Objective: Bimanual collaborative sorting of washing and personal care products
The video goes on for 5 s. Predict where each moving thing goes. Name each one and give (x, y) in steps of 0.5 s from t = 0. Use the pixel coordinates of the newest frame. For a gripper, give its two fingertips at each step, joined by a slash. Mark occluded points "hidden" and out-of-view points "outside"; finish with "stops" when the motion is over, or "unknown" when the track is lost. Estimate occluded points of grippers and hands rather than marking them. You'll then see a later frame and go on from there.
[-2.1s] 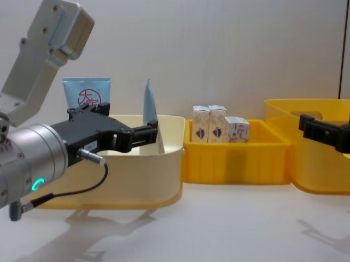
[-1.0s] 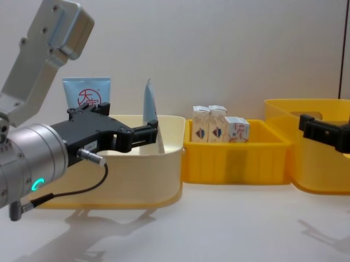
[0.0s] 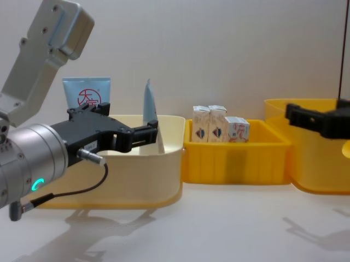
right gripper: (289, 112)/(340, 106) (260, 94)/(308, 93) (259, 88)/(304, 91) (244, 95)/(290, 96) (230, 102)/(276, 102) (220, 108)/(266, 107) (225, 112)/(272, 112) (221, 119)/(267, 119) (216, 121)/(262, 121) (213, 124)/(258, 124) (217, 131)/(256, 131)

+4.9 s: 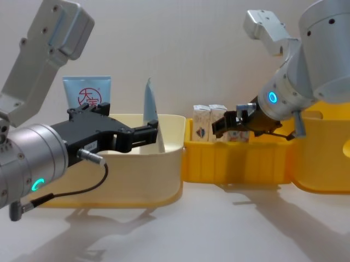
white box with red pattern: (236, 146) (238, 145) (239, 141) (241, 112) (262, 67) (315, 39) (323, 95) (329, 148) (338, 156) stops
left gripper: (155, 131)/(106, 110) (155, 131)/(106, 110) (155, 131)/(106, 110) (155, 131)/(106, 110) (155, 131)/(106, 110) (155, 131)/(106, 110) (155, 131)/(106, 110) (157, 121)/(108, 100) (168, 76)/(121, 57) (181, 52)/(136, 36) (181, 61)/(137, 48)
right gripper: (215, 131)/(258, 130) (223, 133)/(250, 132) (225, 127)/(250, 127) (229, 97)/(255, 97) (251, 53)/(275, 53) (304, 24)/(328, 25) (318, 39)/(345, 41) (319, 60)/(349, 62) (319, 68)/(349, 69) stops

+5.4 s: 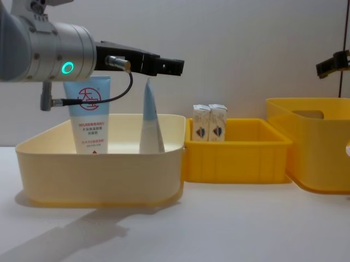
blue and white facial cleanser tube: (152, 134) (152, 134) (152, 134) (152, 134) (149, 134) (143, 133) (140, 133) (137, 130) (148, 84) (154, 49) (156, 28)
left gripper: (181, 68)/(137, 57) (171, 88)/(128, 77) (167, 105)/(125, 94) (166, 116)/(125, 105) (164, 122)/(128, 111) (157, 121)/(133, 115) (153, 120)/(137, 116) (151, 116)/(138, 112) (161, 72)/(147, 69) (166, 36)/(152, 35) (167, 14)/(152, 13)
right gripper: (319, 71)/(349, 73) (319, 71)/(349, 73) (319, 71)/(349, 73) (319, 71)/(349, 73) (319, 71)/(349, 73) (319, 71)/(349, 73) (319, 71)/(349, 73) (319, 71)/(349, 73) (319, 71)/(349, 73) (311, 71)/(344, 71) (290, 70)/(328, 66)

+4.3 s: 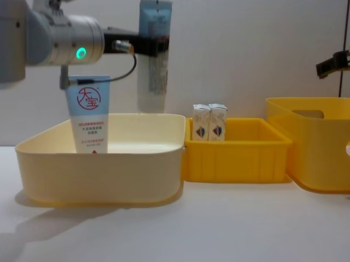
blue and white facial cleanser tube: (154, 57) (155, 37) (157, 16) (156, 18) (154, 18) (153, 16) (155, 16) (160, 17) (164, 18) (166, 17) (167, 15)
left gripper: (166, 45)/(151, 43) (167, 23)/(152, 22) (167, 0)/(152, 0) (166, 0)/(151, 0) (164, 0)/(150, 0) (162, 0)/(148, 0) (165, 0)/(151, 0) (171, 0)/(156, 0) (176, 0)/(161, 0) (178, 0)/(163, 0) (180, 0)/(164, 0)
right gripper: (319, 71)/(349, 73) (298, 70)/(334, 68) (277, 69)/(318, 63) (253, 62)/(292, 57) (220, 53)/(257, 49) (183, 48)/(218, 45) (163, 46)/(196, 42) (153, 44)/(184, 38) (147, 45)/(177, 37) (149, 42)/(173, 36) (152, 40)/(170, 36)

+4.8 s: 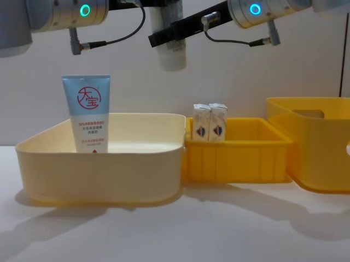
blue and white facial cleanser tube: (167, 16) (168, 15) (169, 14) (170, 13) (209, 8) (256, 3) (301, 11) (333, 43) (344, 74) hidden hidden
left gripper: (179, 0)/(164, 0) (182, 0)/(164, 0) (185, 0)/(164, 0) (188, 0)/(164, 1) (190, 0)/(164, 1) stops
right gripper: (151, 41)/(170, 36) (153, 40)/(171, 35) (155, 39)/(172, 34) (156, 38)/(173, 33) (197, 33)/(214, 29) (245, 28)/(262, 25) (293, 35)/(311, 31) (322, 57)/(342, 54) (330, 82)/(349, 79) (335, 98)/(349, 97) (339, 112)/(349, 111)

